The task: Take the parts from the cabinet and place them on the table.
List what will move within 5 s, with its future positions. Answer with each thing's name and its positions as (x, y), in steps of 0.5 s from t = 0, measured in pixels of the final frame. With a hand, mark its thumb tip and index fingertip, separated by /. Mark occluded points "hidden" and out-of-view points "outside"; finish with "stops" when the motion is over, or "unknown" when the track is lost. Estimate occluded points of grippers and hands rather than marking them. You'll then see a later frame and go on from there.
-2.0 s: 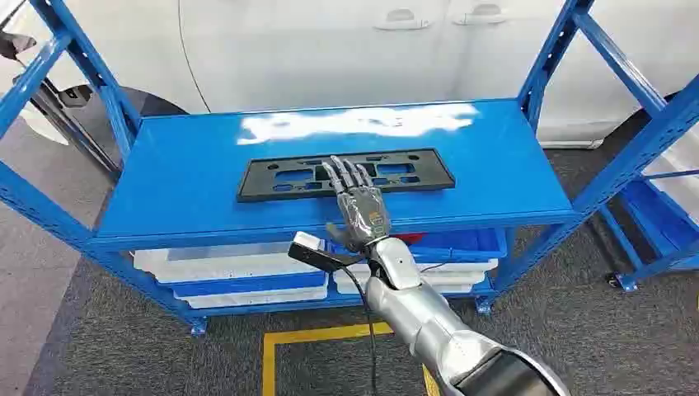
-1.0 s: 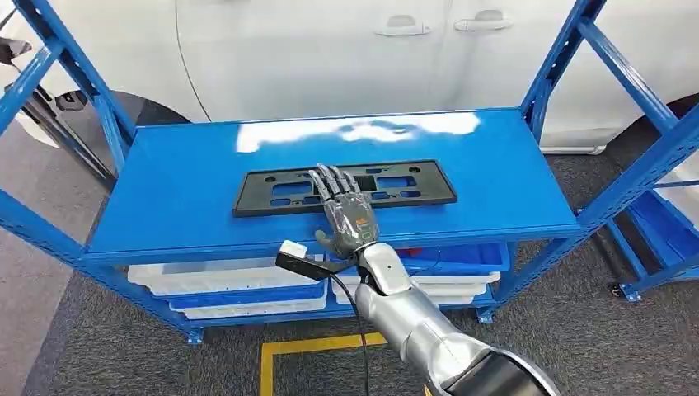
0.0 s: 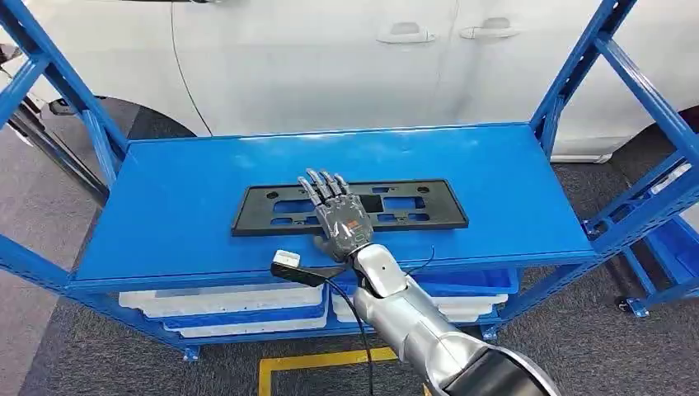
black license plate holder: (349, 207) (349, 213) (351, 214) (355, 212) (328, 148) (497, 301) (502, 334) (502, 337) (508, 334) (504, 330) (502, 324)
robot hand: (317, 235)/(300, 178) (312, 228)/(294, 201) (309, 225)/(297, 208) (313, 219)/(308, 205) (384, 133)/(369, 118) (518, 162)/(501, 154) (506, 205)/(510, 193) (495, 206)/(498, 194) (478, 217)/(481, 205) (460, 224)/(459, 213) (453, 217)/(451, 207)

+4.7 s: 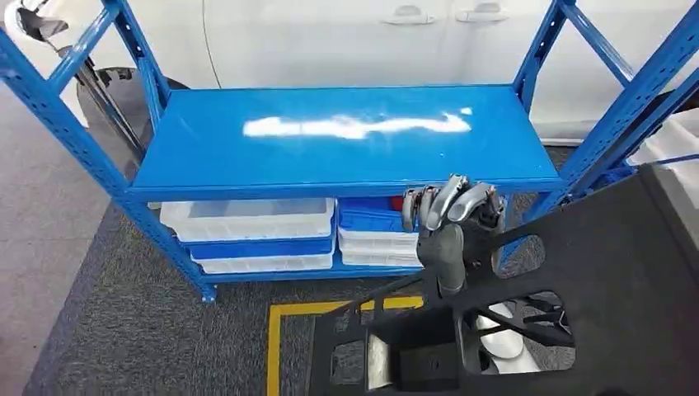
black license plate holder: (502, 328) (502, 321) (505, 319) (510, 321) (521, 332) (532, 342) (539, 348) (531, 339) (525, 334) (522, 334) (519, 334)
robot hand: (453, 228)/(451, 217) (452, 210)/(450, 200) (462, 206)/(461, 196) (477, 208)/(477, 198) (501, 223)/(502, 213) (525, 237)/(527, 228) (543, 246)/(546, 236) (541, 230)/(543, 221) (537, 220)/(538, 212) (529, 222)/(530, 213) (522, 223)/(523, 214)

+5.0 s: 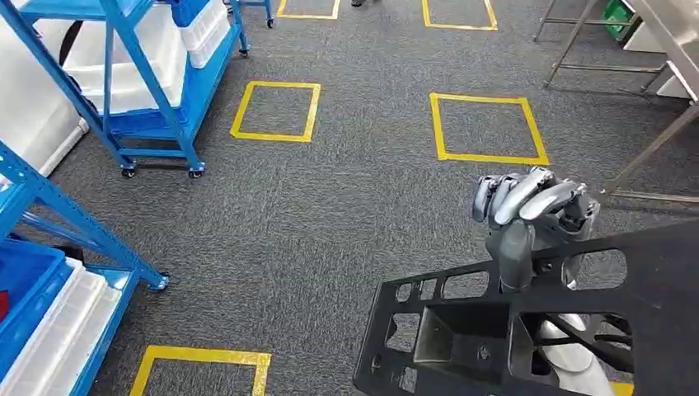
black license plate holder: (519, 334) (531, 339) (544, 345) (538, 333) (541, 318) (544, 315) (548, 319) (550, 326) (551, 332) (546, 333) (535, 331)
robot hand: (522, 223)/(523, 214) (541, 230)/(544, 221) (559, 236)/(566, 228) (554, 220)/(559, 212) (552, 202)/(555, 193) (558, 196)/(561, 186) (557, 201)/(560, 193) (562, 210)/(566, 201) (567, 218)/(570, 209) (564, 219)/(566, 210) (541, 218)/(543, 209)
human hand on the left: outside outside outside outside outside outside (614, 81)/(602, 81) (543, 49)/(533, 50) (487, 23)/(477, 25) outside outside
human hand on the right: outside outside outside outside outside outside (695, 147)/(676, 163) (618, 111)/(604, 128) (544, 80)/(534, 98) (488, 68)/(481, 85) (466, 54)/(461, 71)

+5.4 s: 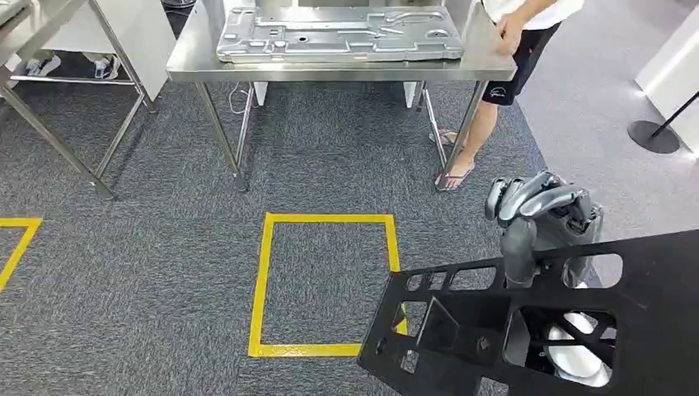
black license plate holder: (521, 331) (519, 328) (508, 331) (505, 327) (502, 323) (513, 330) (518, 344) (537, 342) (544, 330) (541, 332) (537, 334)
robot hand: (521, 220)/(522, 211) (512, 218)/(511, 209) (503, 218)/(502, 209) (500, 213)/(499, 203) (496, 208)/(495, 198) (513, 217)/(513, 208) (519, 233)/(520, 224) (548, 230)/(552, 221) (563, 213)/(567, 203) (553, 218)/(556, 209) (544, 223)/(546, 214)

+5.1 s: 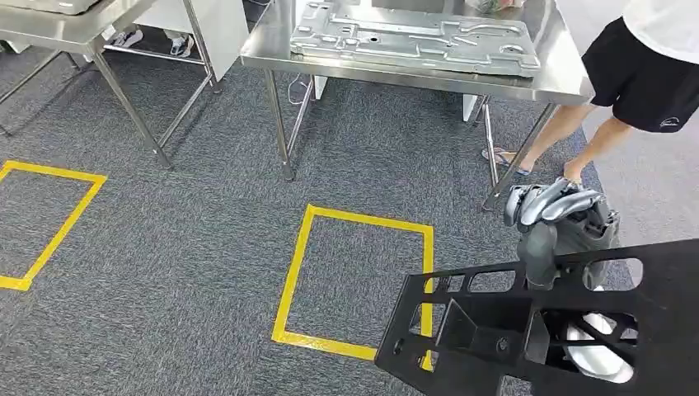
black license plate holder: (536, 335) (534, 342) (531, 348) (534, 348) (535, 336) (535, 315) (535, 295) (533, 290) (530, 290) stops
robot hand: (542, 224)/(544, 216) (542, 231)/(544, 222) (542, 236)/(545, 228) (545, 237)/(547, 228) (545, 227)/(546, 218) (543, 209)/(543, 200) (541, 191)/(540, 182) (536, 185)/(535, 176) (530, 182)/(529, 173) (524, 180)/(523, 170) (525, 176)/(524, 166)

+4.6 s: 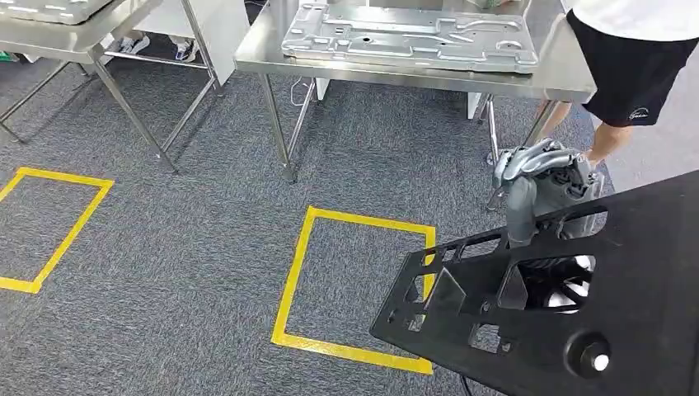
robot hand: (523, 179)/(522, 170) (525, 175)/(525, 165) (527, 171)/(527, 161) (528, 168)/(529, 158) (528, 166)/(529, 157) (534, 165)/(536, 155) (539, 166)/(541, 156) (530, 175)/(533, 166) (528, 179)/(530, 169) stops

